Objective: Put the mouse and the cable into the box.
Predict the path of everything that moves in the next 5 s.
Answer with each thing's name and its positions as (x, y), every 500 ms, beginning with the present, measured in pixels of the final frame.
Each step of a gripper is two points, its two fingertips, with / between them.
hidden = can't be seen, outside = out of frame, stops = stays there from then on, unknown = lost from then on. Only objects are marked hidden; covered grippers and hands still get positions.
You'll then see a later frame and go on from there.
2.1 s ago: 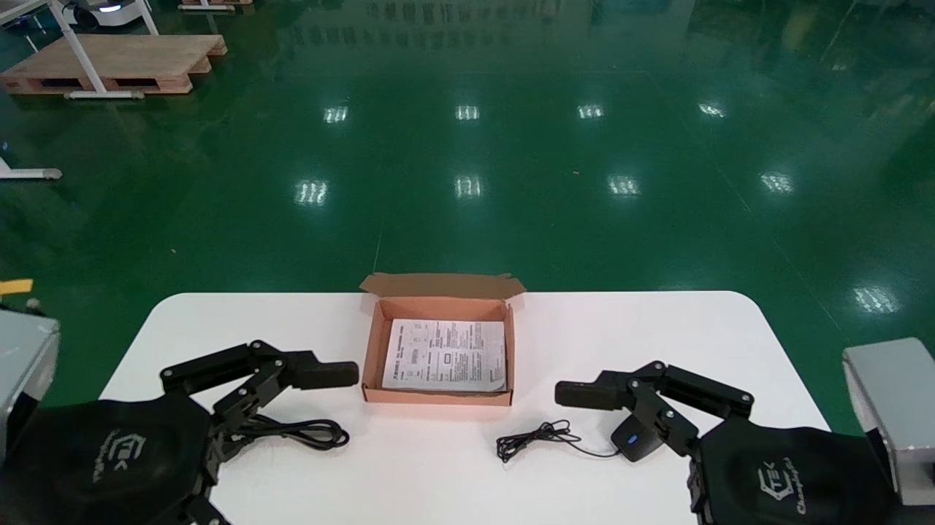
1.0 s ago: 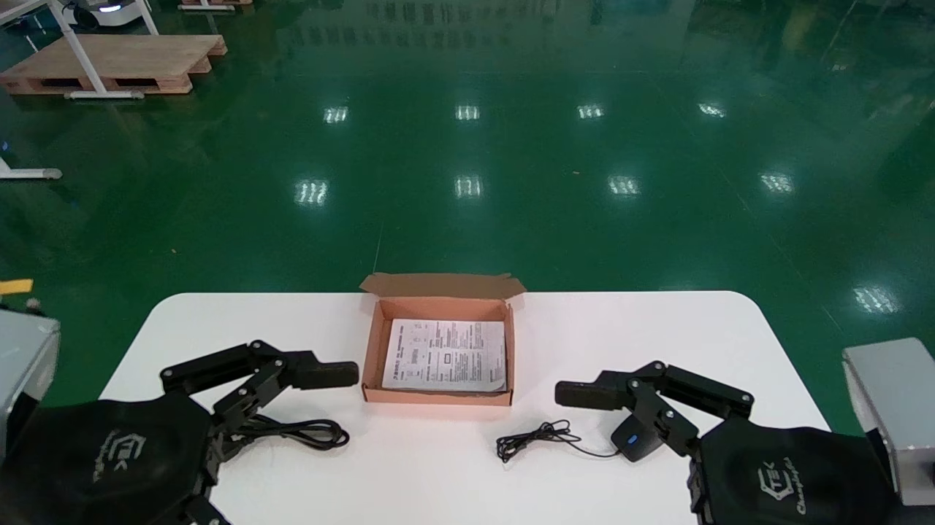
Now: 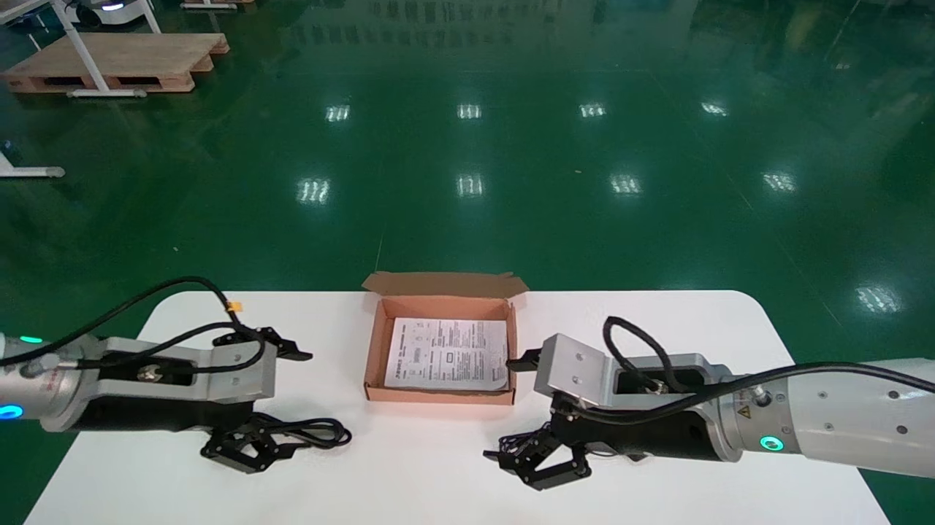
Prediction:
robot's left gripper: (297, 455)/(302, 383) (292, 441)/(297, 376) (287, 451)/(295, 393) (284, 460)/(297, 404) (283, 459)/(296, 403) (284, 458)/(296, 403) (284, 458)/(296, 403) (284, 458)/(297, 403) (285, 455)/(297, 405) (291, 446)/(298, 415) (294, 436)/(297, 425)
robot's right gripper: (499, 458)/(514, 386) (504, 456)/(521, 387) (511, 456)/(529, 389) (513, 455)/(531, 388) (522, 463)/(528, 400) (536, 464)/(527, 407) (547, 465)/(538, 410) (546, 463)/(538, 407) (545, 461)/(537, 411) (541, 453)/(537, 421) (539, 442)/(537, 431)

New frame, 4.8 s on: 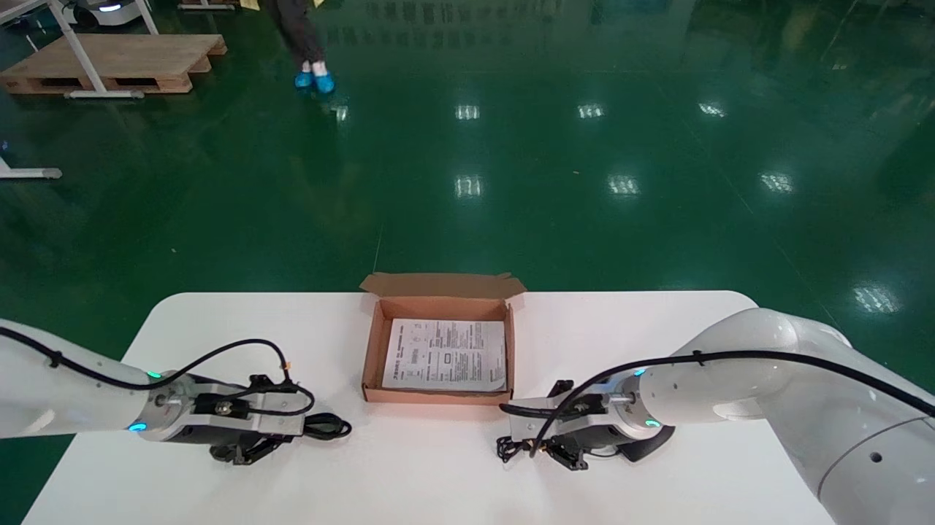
black bundled power cable: (288, 429) (288, 429) (250, 401) (363, 354) (436, 331) (444, 343) (447, 351) (448, 357) stops
black wired mouse: (641, 433) (641, 433) (656, 436) (637, 347) (629, 294) (662, 307) (704, 328) (636, 315) (567, 302) (460, 330) (423, 360)
robot's left gripper: (293, 439)/(297, 422) (295, 434)/(297, 427) (283, 395)/(285, 389) (404, 333)/(405, 327) (434, 333)/(435, 328) (439, 349)/(441, 345) (445, 352)/(447, 347) (424, 343)/(430, 329) (321, 271)/(315, 235) (307, 272)/(295, 223) (306, 274)/(294, 223)
robot's right gripper: (539, 446)/(537, 428) (539, 439)/(538, 434) (591, 395)/(591, 390) (660, 252)/(661, 247) (666, 232)/(668, 227) (666, 233)/(667, 228) (665, 233)/(667, 228) (661, 237)/(662, 232) (596, 244)/(597, 239) (462, 266)/(461, 260) (420, 315)/(420, 310)

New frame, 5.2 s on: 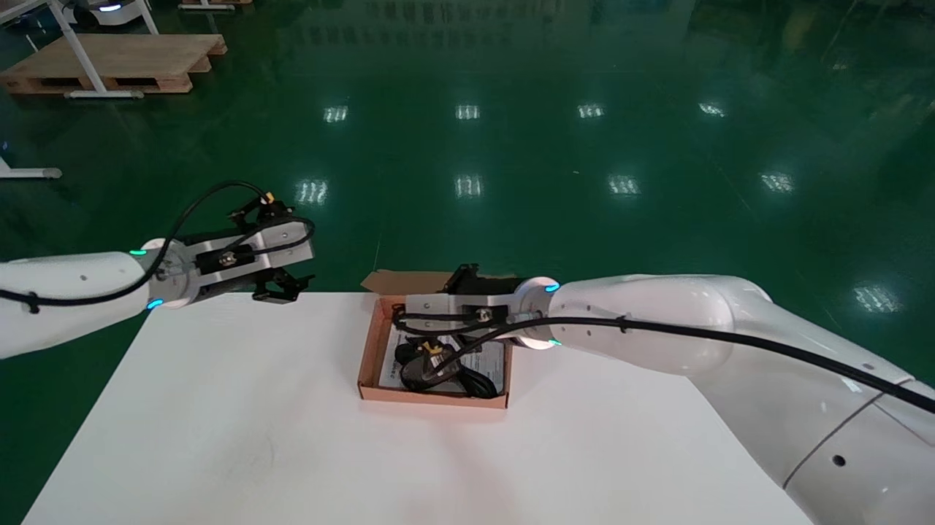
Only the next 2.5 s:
robot's left gripper: (306, 274)/(293, 223) (305, 274)/(293, 223) (310, 284)/(296, 232) (339, 327)/(319, 275) (368, 363)/(345, 307) (378, 409)/(359, 334)
robot's right gripper: (436, 314)/(436, 309) (451, 315)/(450, 308) (450, 353)/(452, 331) (447, 406)/(463, 358) (464, 433)/(488, 367) (515, 480)/(533, 383)

